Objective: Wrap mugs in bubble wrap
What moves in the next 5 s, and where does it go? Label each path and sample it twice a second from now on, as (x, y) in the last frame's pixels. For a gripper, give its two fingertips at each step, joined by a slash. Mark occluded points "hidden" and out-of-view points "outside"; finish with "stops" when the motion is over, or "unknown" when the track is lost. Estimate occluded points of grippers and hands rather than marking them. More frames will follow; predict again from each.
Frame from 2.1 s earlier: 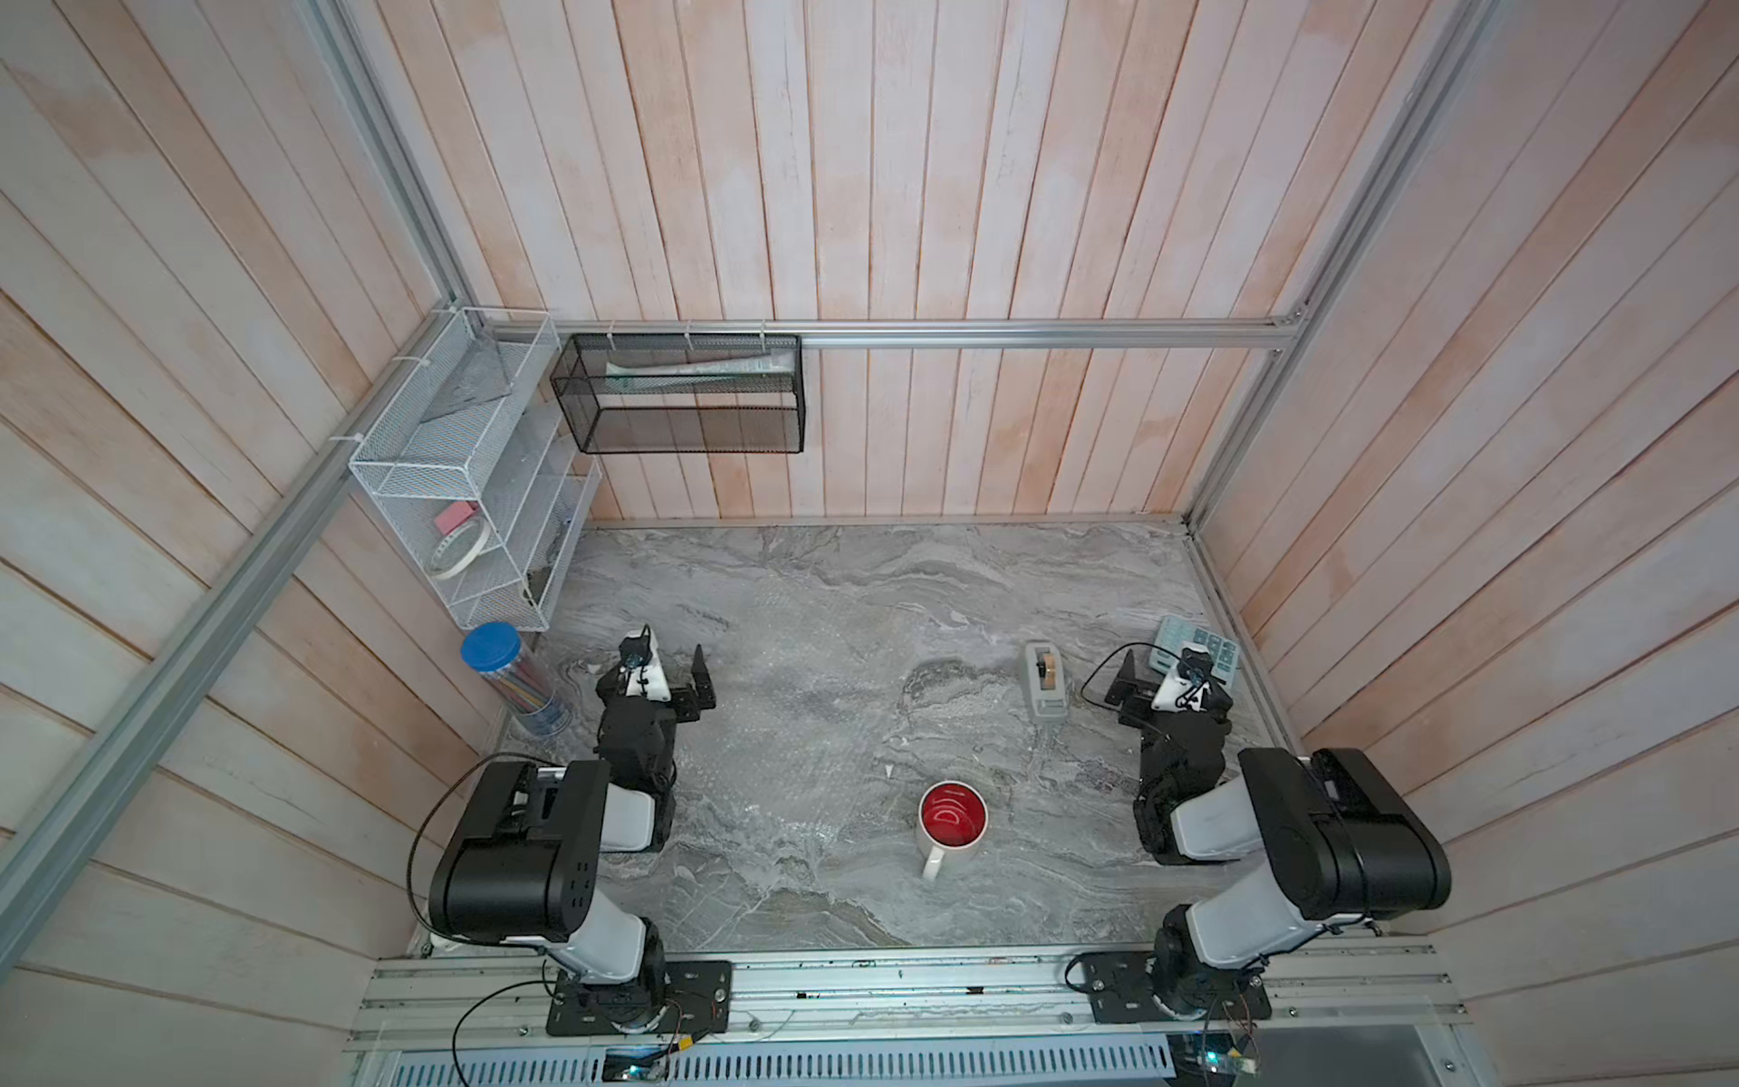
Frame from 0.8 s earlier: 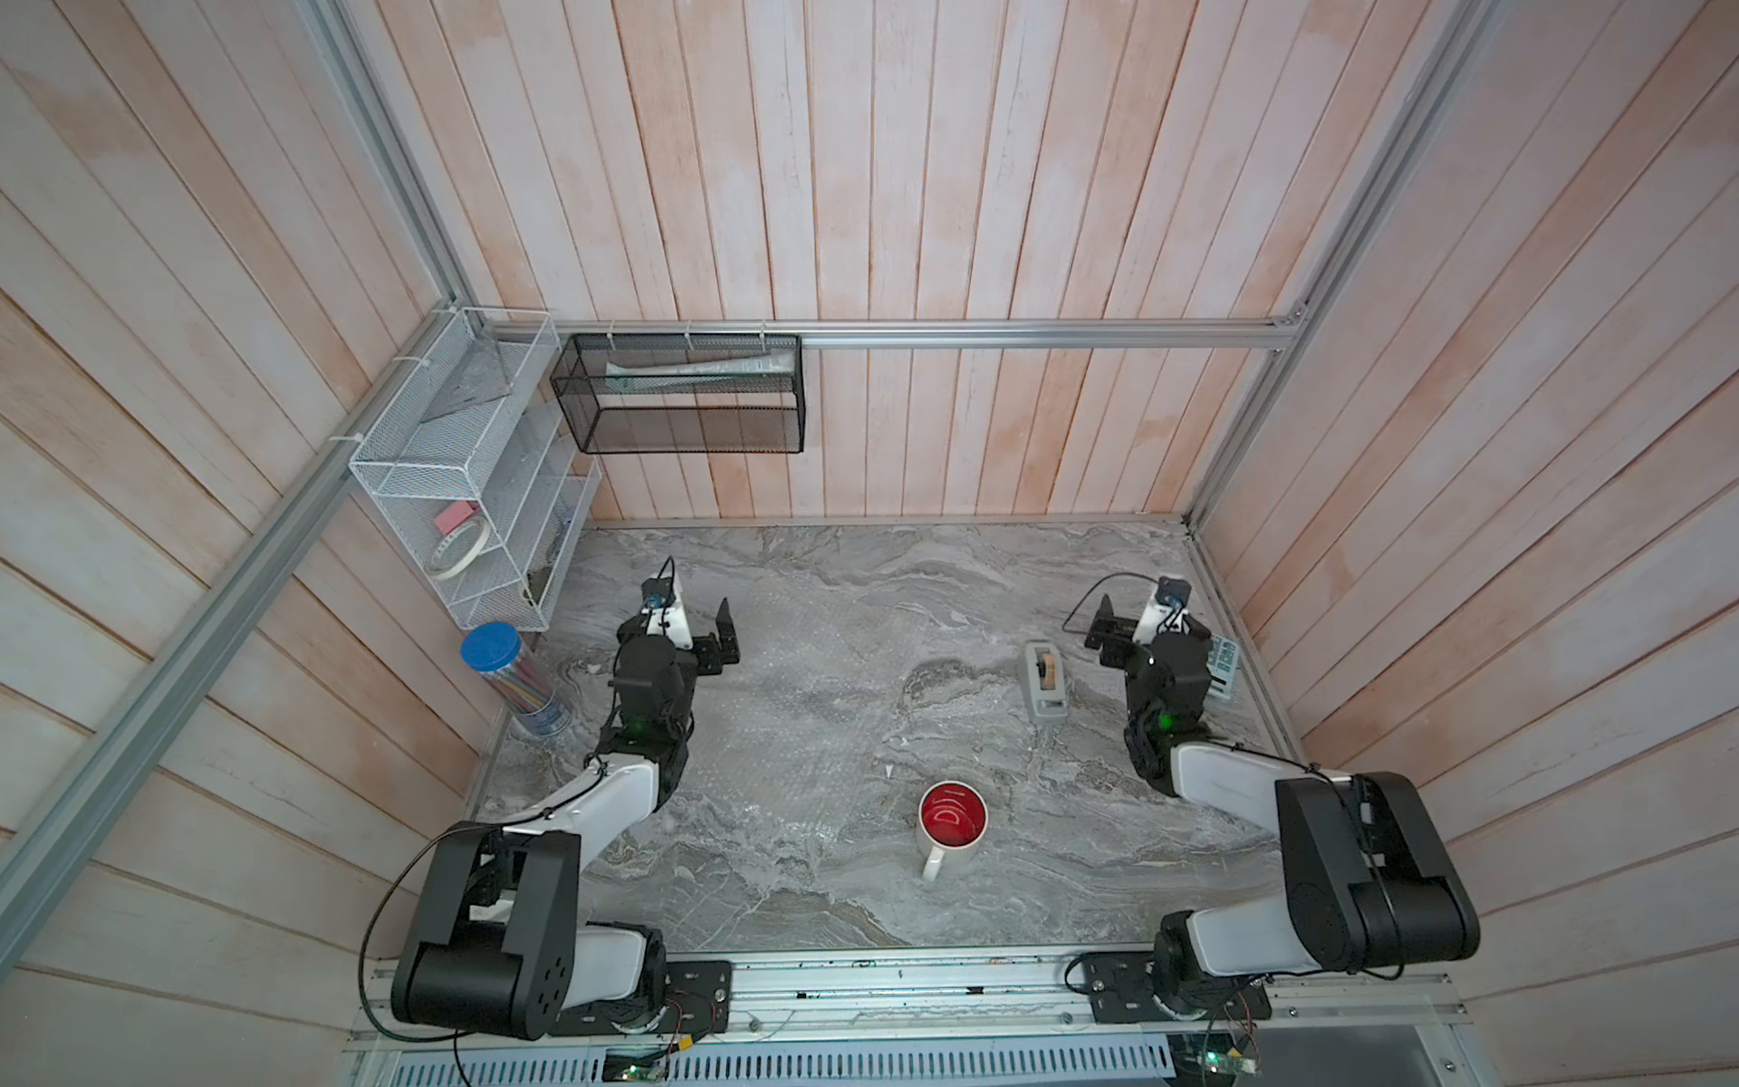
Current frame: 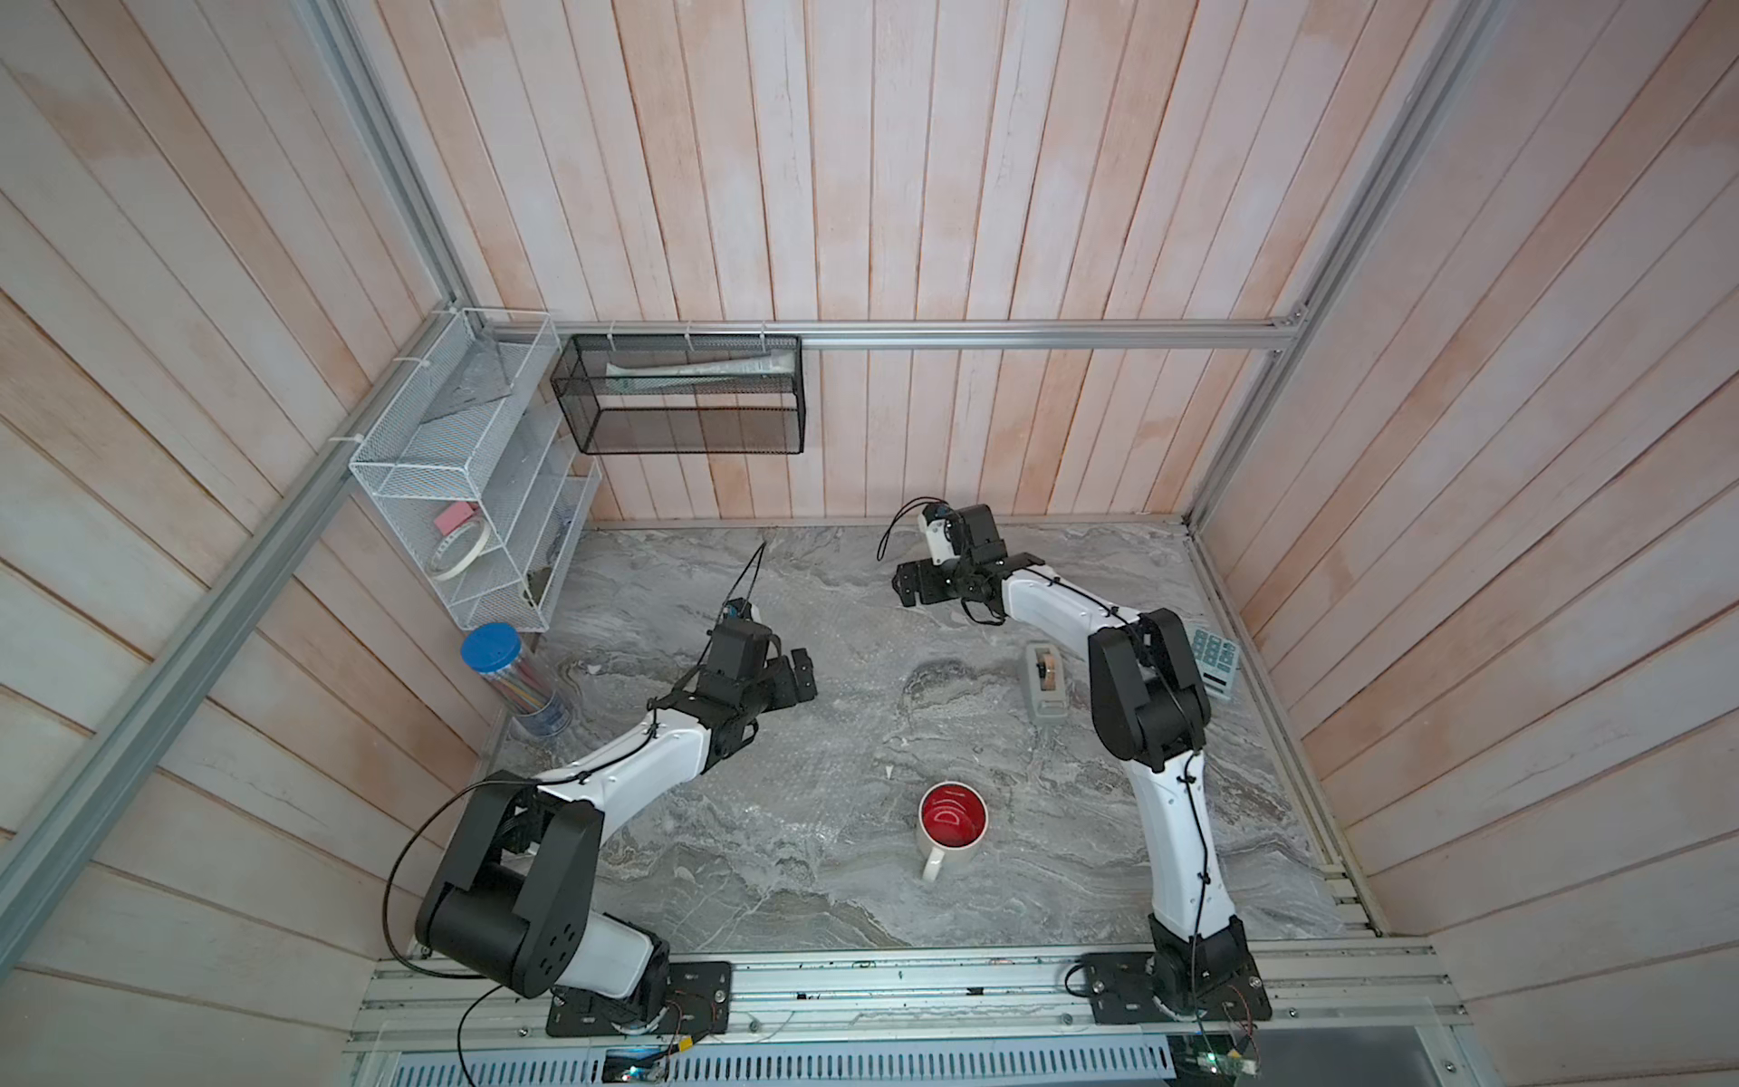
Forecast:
white mug with red interior: (951, 821) (951, 821) (951, 821) (951, 821) (951, 821) (950, 820) (937, 796) (892, 733) (843, 681) (829, 665) (818, 660)
robot's left gripper: (750, 678)/(810, 664) (739, 724)/(796, 699) (718, 754)/(771, 717) (715, 697)/(765, 665) (737, 650)/(791, 632) (745, 656)/(802, 643) (745, 667)/(801, 654) (739, 670)/(797, 657) (721, 685)/(780, 669) stops
robot's right gripper: (892, 582)/(939, 572) (884, 607)/(925, 602) (903, 625)/(911, 625) (935, 692)/(935, 692) (936, 683)/(966, 684) (951, 808)/(984, 802) (971, 804)/(975, 803) (911, 706)/(915, 704) (846, 650)/(849, 648) (848, 652)/(851, 650) (826, 648)/(853, 630)

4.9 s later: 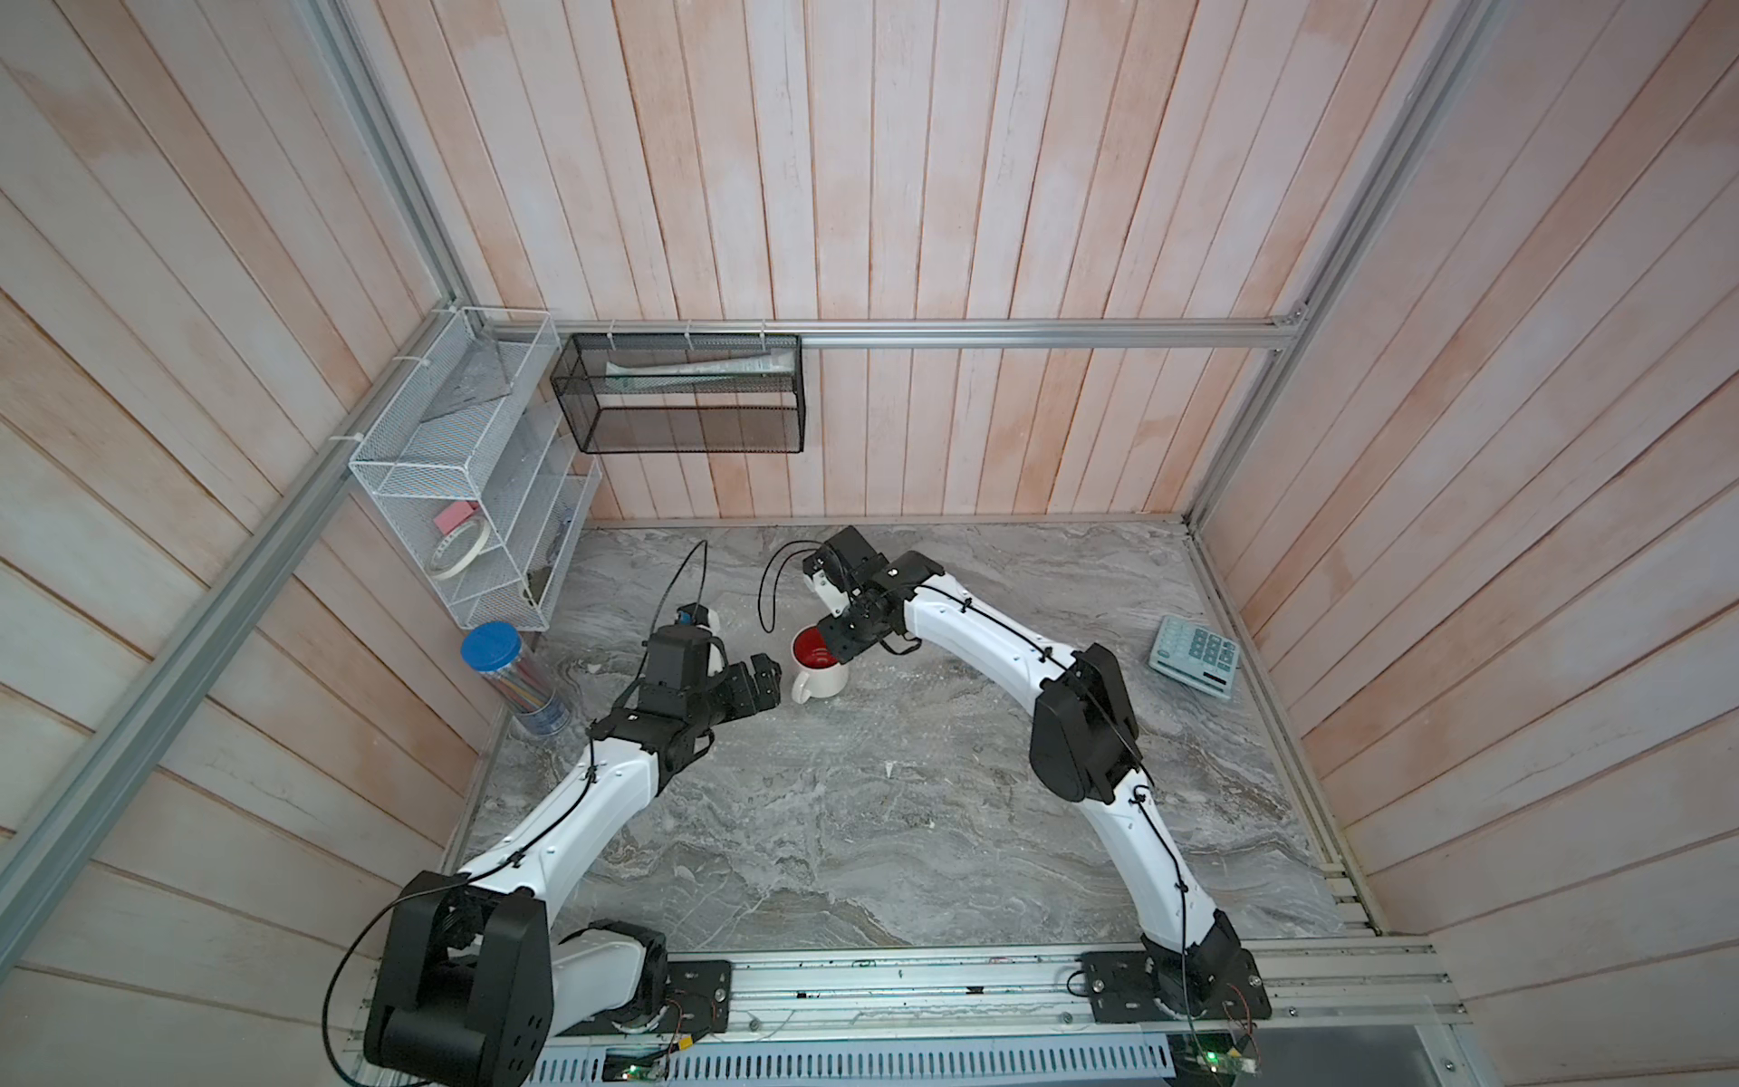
white mug with red interior: (818, 660) (818, 660) (818, 660) (821, 662) (840, 674) (844, 674) (847, 672) (849, 673) stops
robot's left gripper: (719, 687)/(778, 670) (719, 690)/(778, 674) (720, 694)/(778, 677) (720, 694)/(778, 677) (735, 695)/(795, 682) (786, 678)/(844, 682) (796, 672)/(855, 682) (781, 657)/(842, 663) (776, 659)/(836, 664) (779, 660)/(839, 664) (701, 664)/(762, 647)
robot's right gripper: (828, 649)/(851, 633) (895, 686)/(935, 675) (920, 750)/(956, 755) (921, 732)/(932, 734) (948, 730)/(949, 730) (880, 644)/(880, 644) (859, 634)/(860, 634) (854, 641)/(866, 646) (871, 645)/(898, 648) (855, 664)/(874, 664) (877, 676)/(888, 674)

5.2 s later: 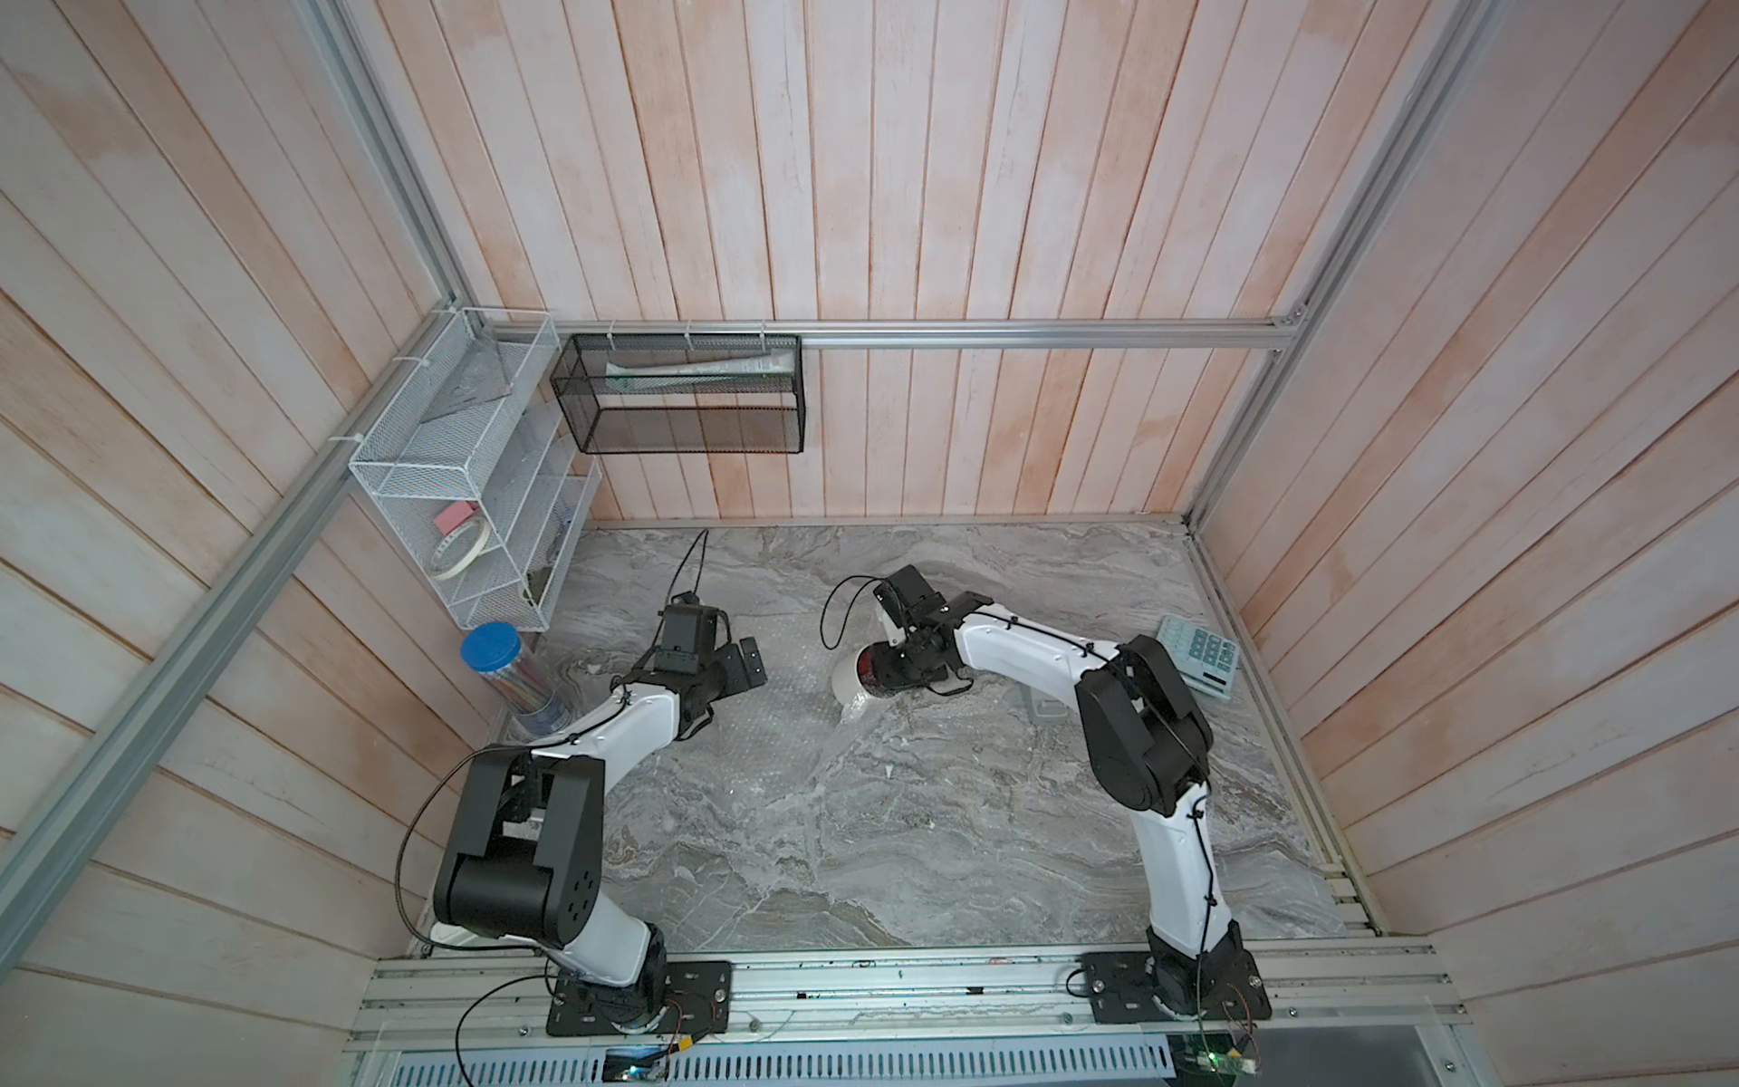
white mug with red interior: (864, 677) (888, 707) (886, 709) (884, 709) (887, 712) stops
clear bubble wrap sheet: (823, 723) (830, 745) (837, 747) (850, 752) (864, 758) (872, 758) stops
robot's left gripper: (697, 677)/(756, 658) (719, 673)/(770, 656) (766, 670)/(781, 666) (814, 651)/(815, 651) (873, 688)/(874, 688) (901, 707)/(902, 707) (905, 708)/(906, 708) (903, 710)/(907, 711) (882, 694)/(917, 702) (853, 703)/(890, 707) (874, 702)/(896, 707)
robot's right gripper: (881, 681)/(889, 680) (911, 711)/(918, 709) (906, 700)/(916, 697) (896, 694)/(914, 688) (896, 695)/(918, 692) (902, 692)/(932, 692) (894, 676)/(929, 680) (891, 691)/(914, 694) (894, 700)/(914, 703) (895, 704)/(914, 707) (900, 709)/(925, 713)

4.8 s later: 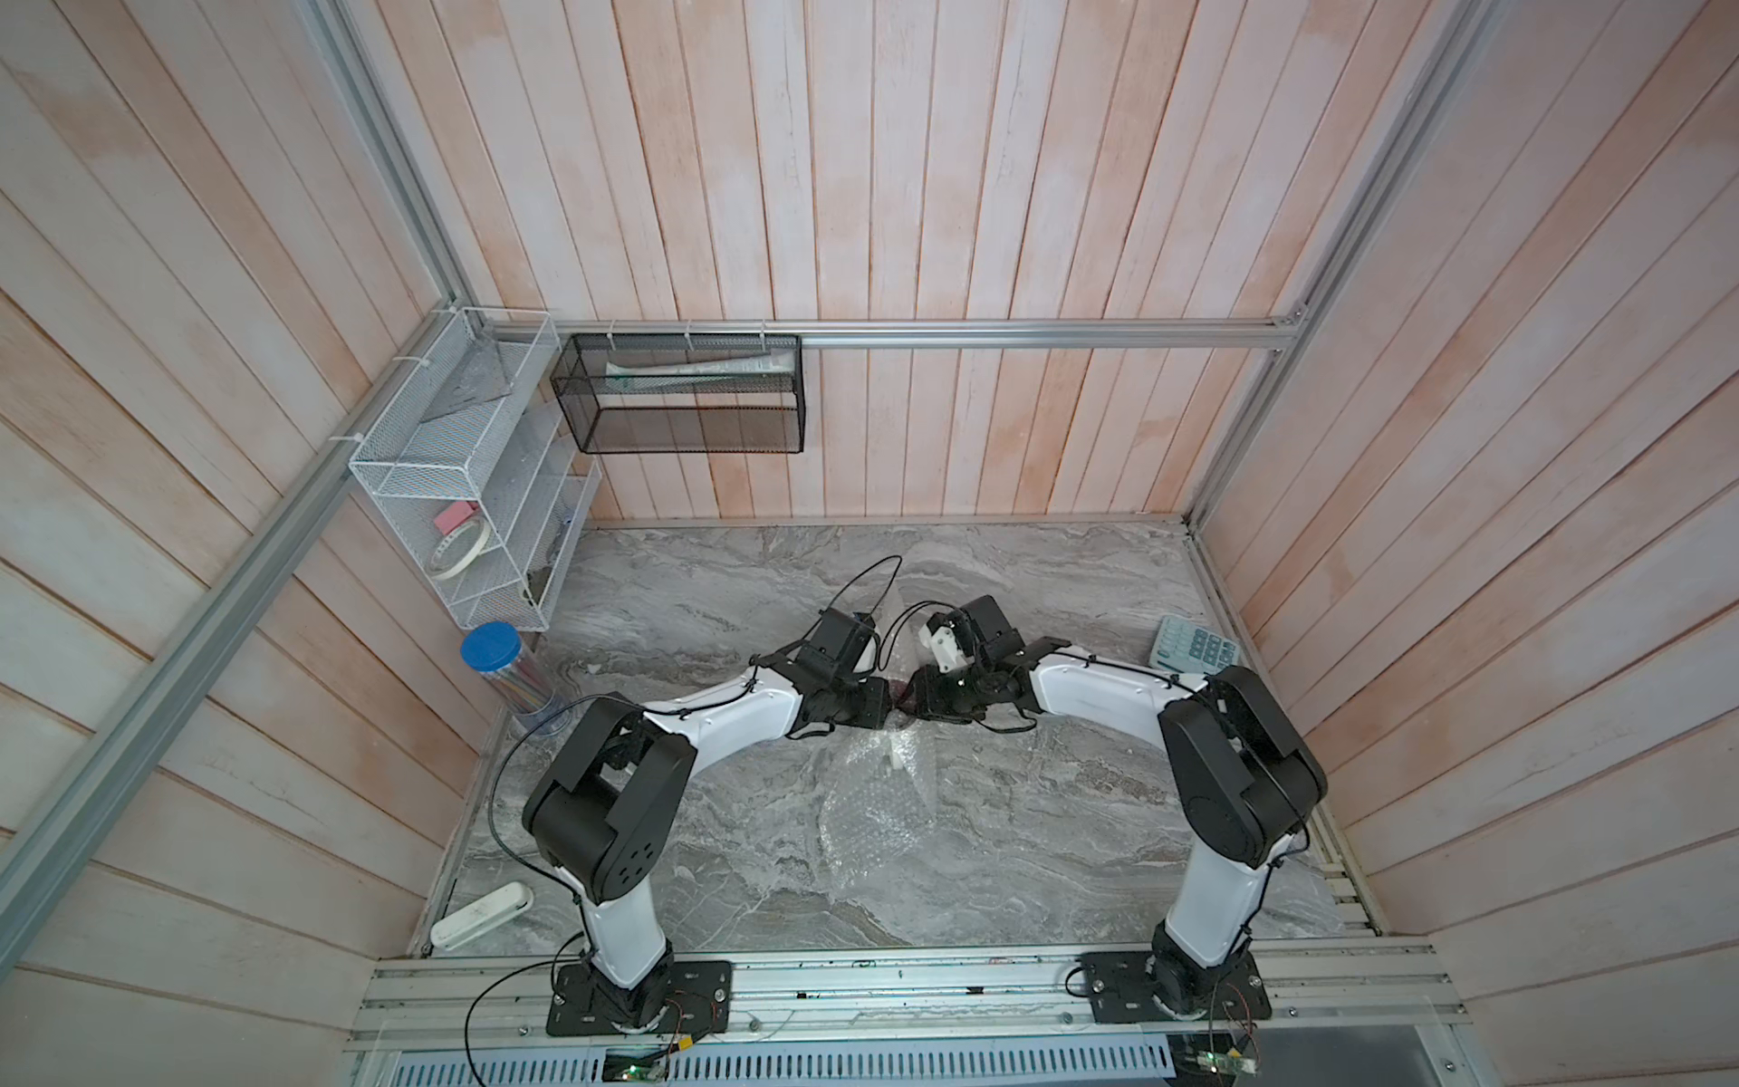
robot's right gripper: (896, 708)/(917, 711) (935, 672)/(966, 680) (958, 607)/(995, 622) (948, 595)/(978, 609) (947, 599)/(951, 601) (947, 604)/(947, 605) (918, 684)/(918, 684) (897, 711)/(897, 711) (887, 719)/(888, 719) (897, 718)/(899, 718) (919, 689)/(938, 692)

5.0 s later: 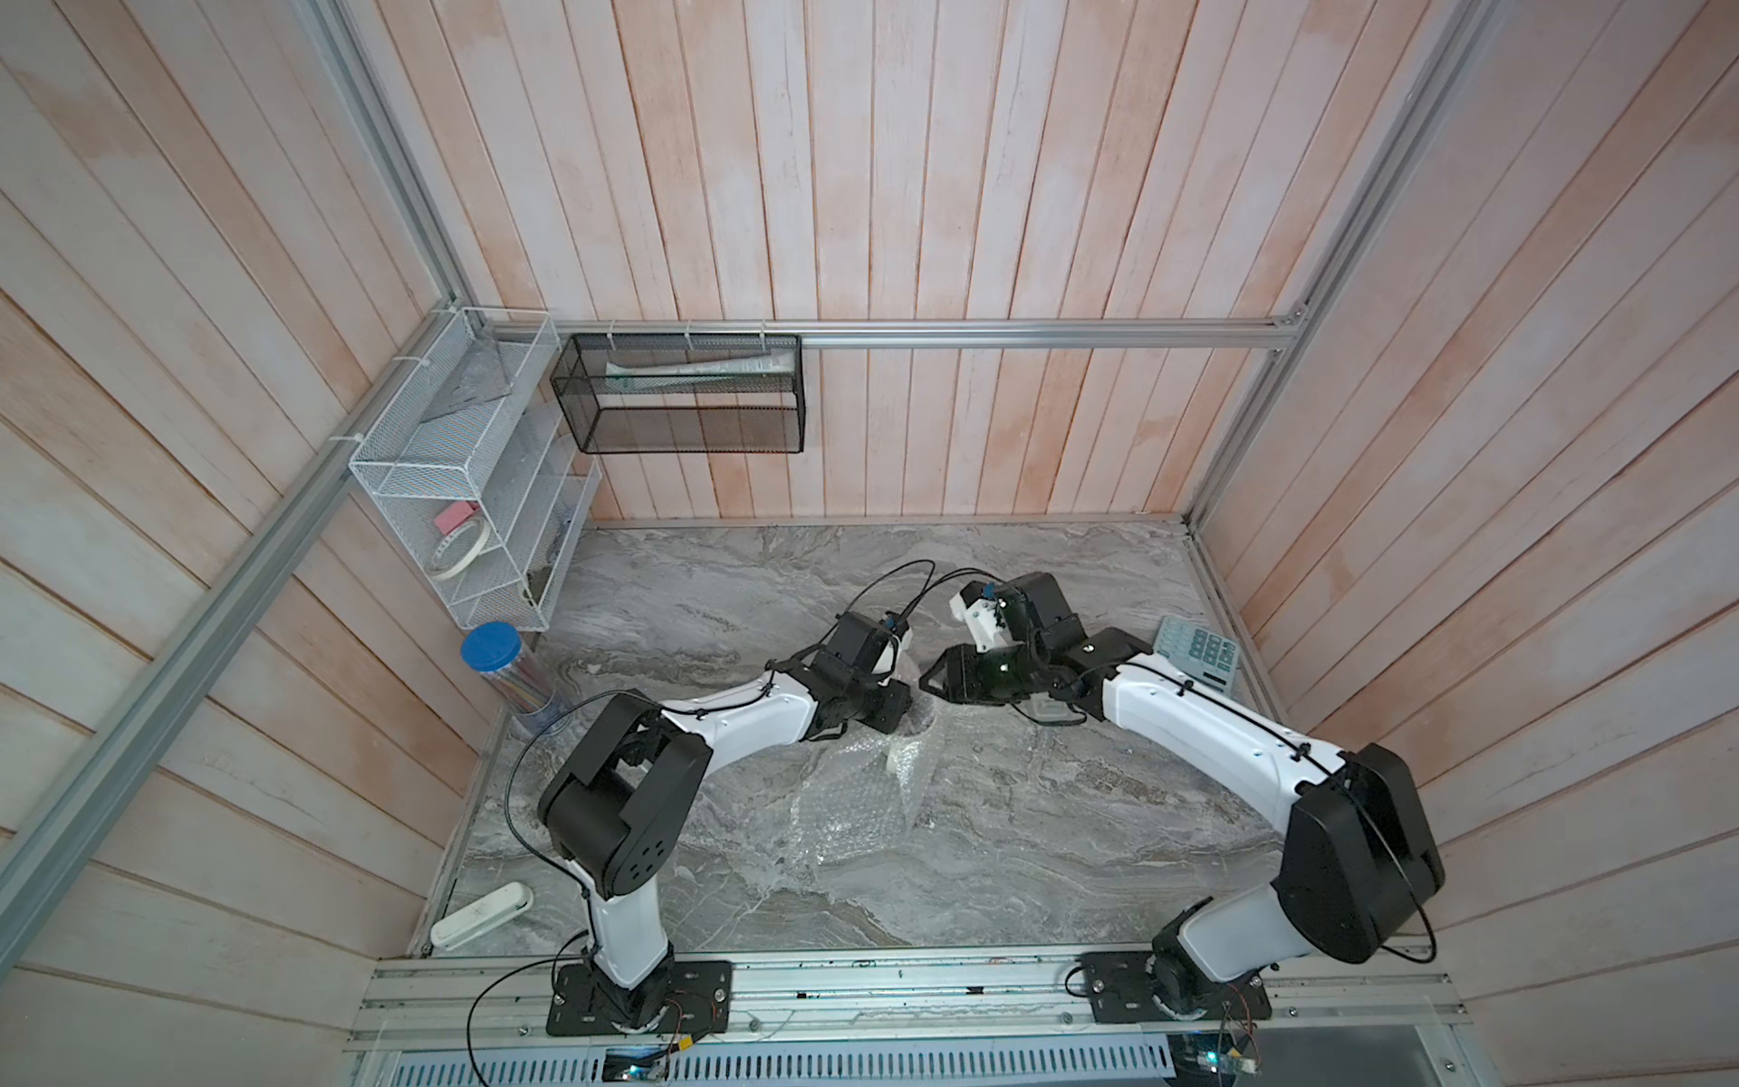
clear bubble wrap sheet: (869, 766) (872, 766) (872, 764) (872, 760) (869, 753) (871, 748) (899, 726) (907, 716) stops
robot's left gripper: (886, 695)/(909, 706) (884, 696)/(911, 708) (872, 682)/(911, 699) (821, 721)/(868, 732) (795, 780)/(838, 785) (810, 806)/(818, 806) (900, 715)/(903, 715) (918, 691)/(920, 691) (920, 689)/(920, 689) stops

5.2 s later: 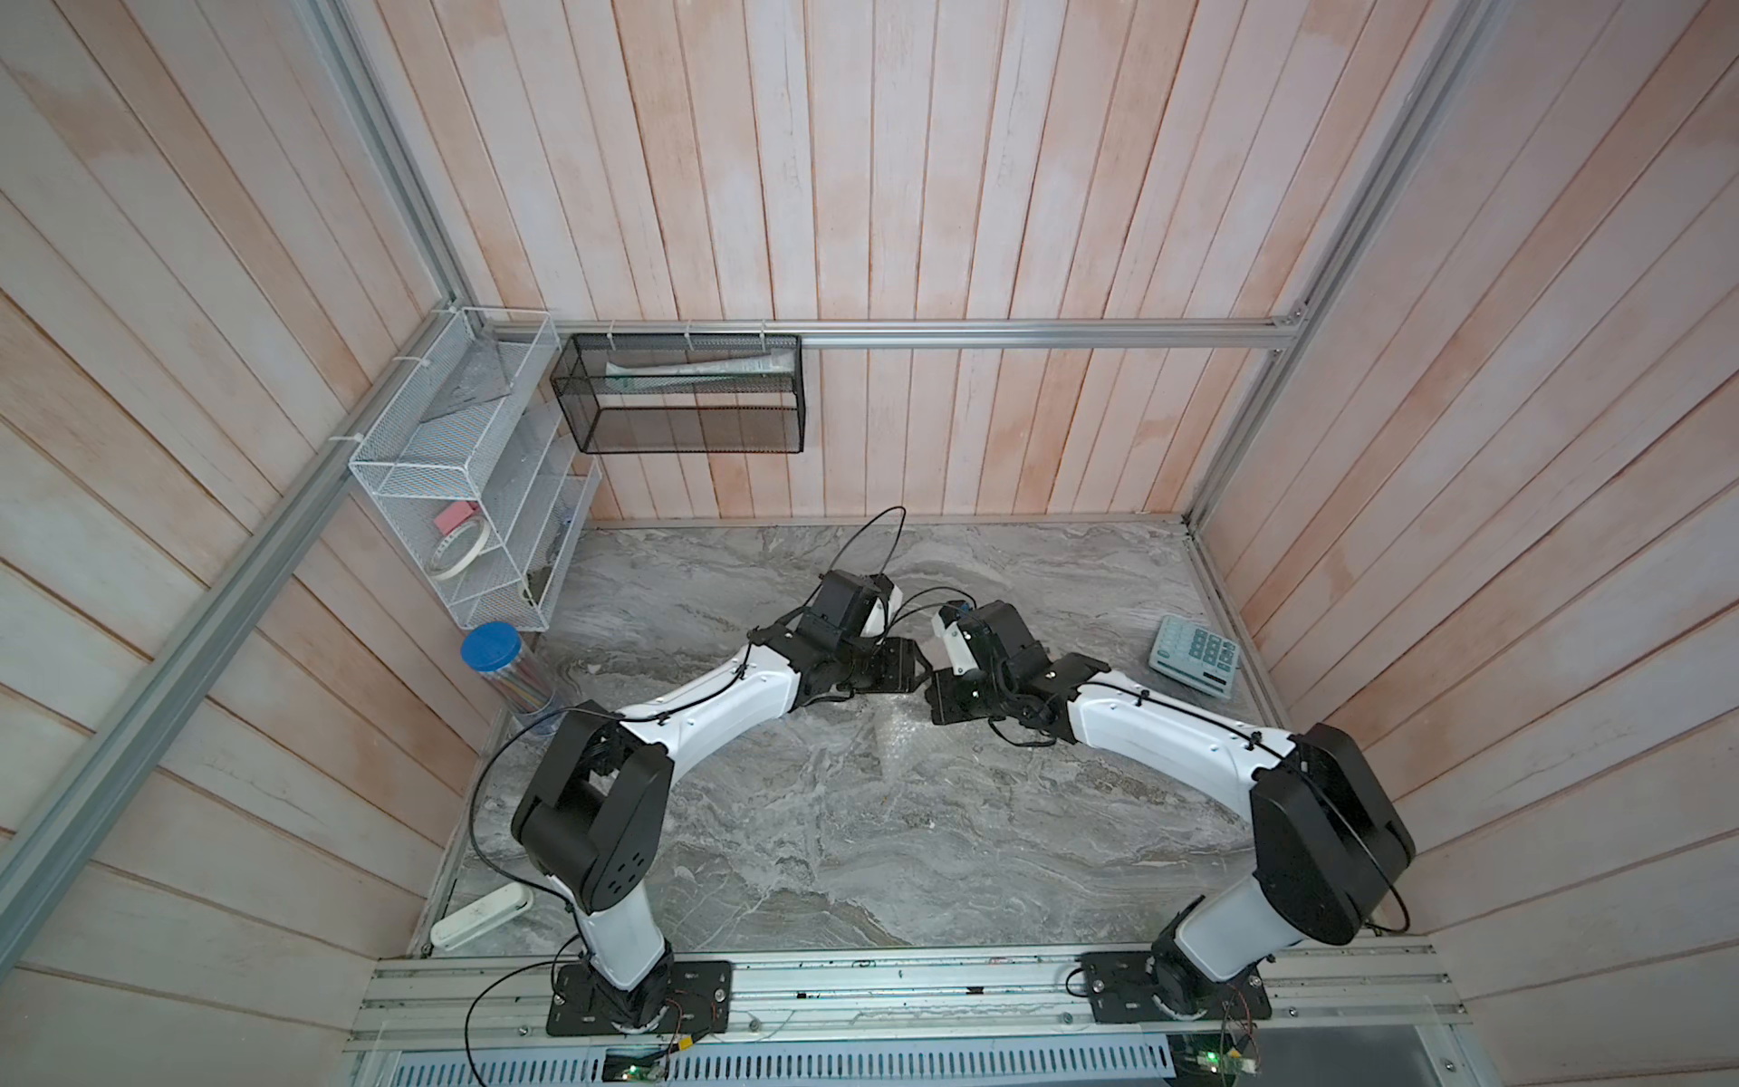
white mug with red interior: (913, 704) (914, 704) (916, 704) (931, 702) (946, 701) stops
clear bubble wrap sheet: (908, 712) (909, 712) (913, 712) (928, 708) (943, 704) stops
robot's right gripper: (927, 695)/(928, 694) (936, 694)/(936, 694) (937, 699)/(937, 699) (962, 686)/(973, 687) (994, 698)/(1013, 702) (1041, 677)/(1070, 689) (1048, 692)/(1076, 704) (1028, 673)/(1055, 682) (976, 685)/(1002, 689) (969, 683)/(1000, 687) (1003, 671)/(1037, 677)

